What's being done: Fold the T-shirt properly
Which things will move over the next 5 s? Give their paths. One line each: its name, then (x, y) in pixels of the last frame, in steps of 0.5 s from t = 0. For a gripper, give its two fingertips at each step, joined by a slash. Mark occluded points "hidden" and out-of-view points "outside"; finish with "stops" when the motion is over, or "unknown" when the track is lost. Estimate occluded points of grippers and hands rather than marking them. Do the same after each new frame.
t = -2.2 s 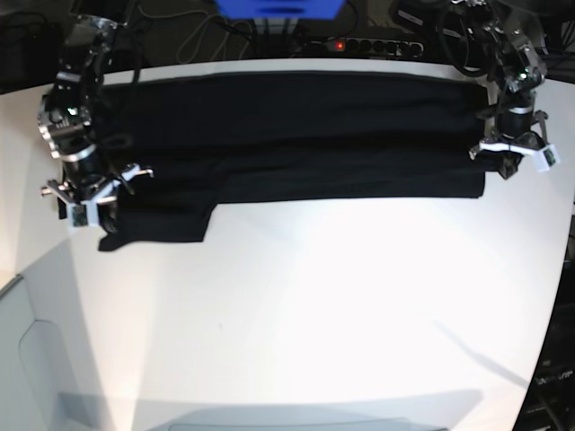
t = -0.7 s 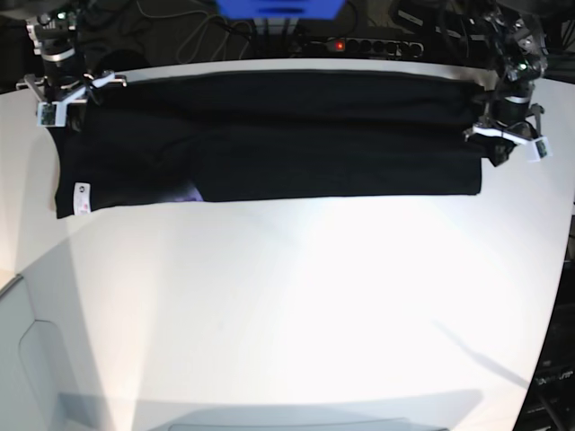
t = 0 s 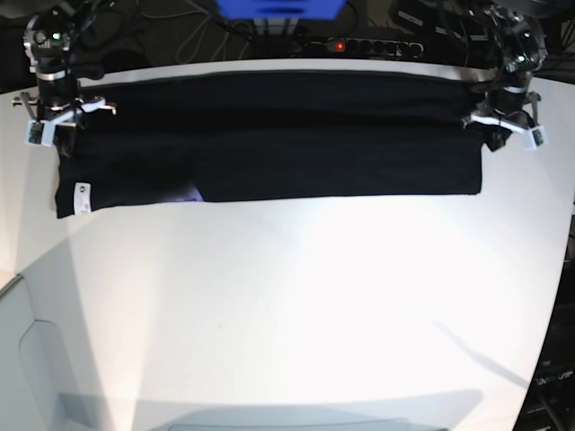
black T-shirt with sun print: (264, 137) (264, 137) (264, 137) (264, 137) (264, 138) (262, 142) (250, 148) (214, 150) (208, 150) stops
robot's left gripper: (493, 147)/(492, 147) (490, 141)/(490, 141) (499, 142)/(481, 148) (496, 130)/(471, 138) (476, 133)/(453, 139) (468, 142)/(465, 143) (428, 158)/(424, 158) (306, 163)/(302, 161) (255, 157)/(251, 155) (240, 158)/(237, 156) (236, 162)/(230, 157)
robot's right gripper: (72, 155)/(70, 155) (69, 143)/(67, 143) (75, 145)/(56, 143) (75, 157)/(53, 154) (97, 141)/(78, 137) (98, 140)/(79, 137) (107, 145)/(89, 142) stops

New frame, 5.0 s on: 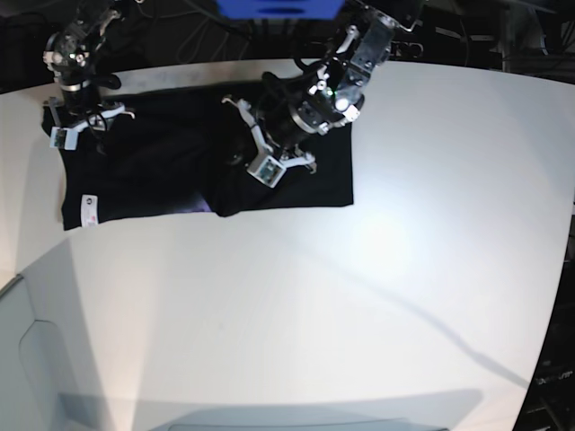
black T-shirt with sun print: (204, 150) (204, 150) (204, 150) (204, 150) (204, 150) (207, 150) (213, 150) (221, 150) (242, 151) (280, 154) (290, 151)
robot's left gripper: (236, 162)/(230, 157) (273, 191)/(245, 169) (268, 138)/(246, 117) (255, 162)/(233, 137) (422, 176)/(393, 168) (446, 174)/(420, 172) (441, 170)/(415, 169) (388, 175)/(363, 171) (374, 186)/(350, 183) (373, 187)/(350, 184) (391, 176)/(368, 175)
robot's right gripper: (111, 148)/(92, 145) (110, 150)/(91, 147) (110, 150)/(91, 148) (92, 154)/(68, 151) (76, 178)/(52, 174) (84, 171)/(62, 166) (92, 171)/(88, 171) (95, 187)/(91, 187) (184, 189)/(179, 191) (317, 171)/(313, 175) (348, 152)/(345, 156)

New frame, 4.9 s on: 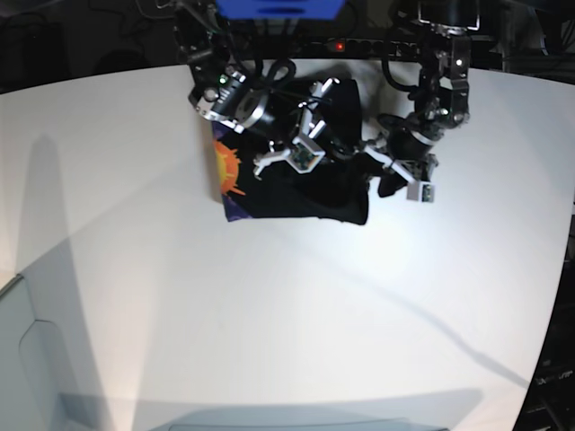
black T-shirt with sun print: (290, 151) (292, 150) (293, 150) (294, 149) (295, 148) (296, 148) (279, 154) (279, 154) (273, 156) stops
robot's left gripper: (380, 183)/(356, 181) (452, 164)/(427, 165) (480, 156)/(455, 159) (481, 162)/(457, 165) (514, 163)/(490, 169) (509, 158)/(485, 165) (504, 161)/(479, 167) (499, 156)/(474, 162) (500, 156)/(475, 162) (499, 157)/(474, 163) (461, 168)/(434, 174)
robot's right gripper: (348, 153)/(345, 157) (350, 159)/(346, 163) (376, 151)/(357, 178) (318, 146)/(298, 171) (359, 90)/(347, 121) (277, 159)/(255, 183) (225, 180)/(204, 195) (231, 212)/(222, 218) (228, 215)/(227, 215) (205, 194)/(204, 194) (212, 153)/(211, 153)

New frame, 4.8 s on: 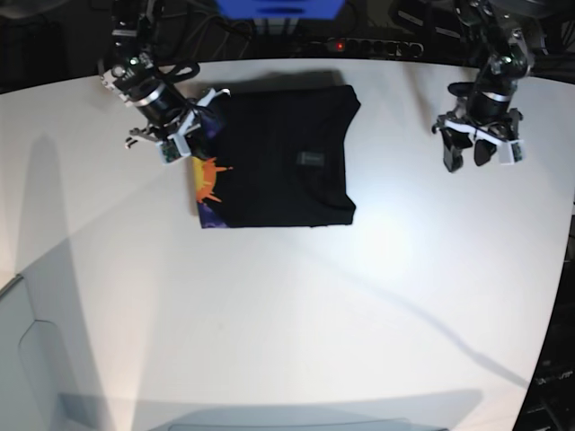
black T-shirt with sun print: (271, 158) (271, 158) (271, 158) (271, 157) (256, 153) (237, 147) (218, 141) (213, 154) (215, 163) (228, 172) (231, 173)
robot's left gripper: (474, 161)/(449, 165) (401, 172)/(376, 175) (359, 154)/(335, 157) (328, 152)/(311, 151) (338, 177)/(332, 176) (293, 192)/(289, 187) (238, 183)/(239, 175) (225, 202)/(227, 195) (229, 212)/(232, 197) (252, 281)/(253, 242) (416, 294)/(394, 263)
robot's right gripper: (209, 156)/(208, 156) (199, 169)/(198, 170) (185, 171)/(184, 171) (183, 165)/(182, 165) (139, 171)/(137, 171) (111, 168)/(110, 168) (99, 162)/(97, 162) (95, 163)/(94, 163) (95, 174)/(94, 174) (104, 182)/(103, 182) (132, 176)/(131, 176)

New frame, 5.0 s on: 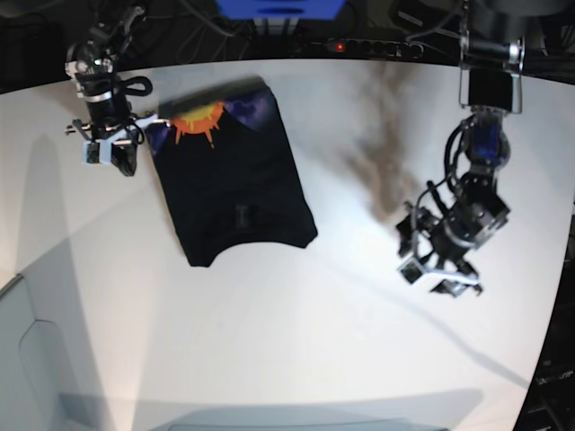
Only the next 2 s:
black T-shirt with sun print: (231, 173) (236, 175) (242, 178) stops
robot's left gripper: (432, 287)/(408, 257) (499, 217)/(470, 197) (487, 176)/(461, 157) (469, 86)/(469, 86) (457, 9)/(457, 9)
robot's right gripper: (133, 173)/(132, 174) (171, 145)/(170, 145) (163, 142)/(161, 142) (144, 61)/(143, 61) (156, 25)/(155, 25)

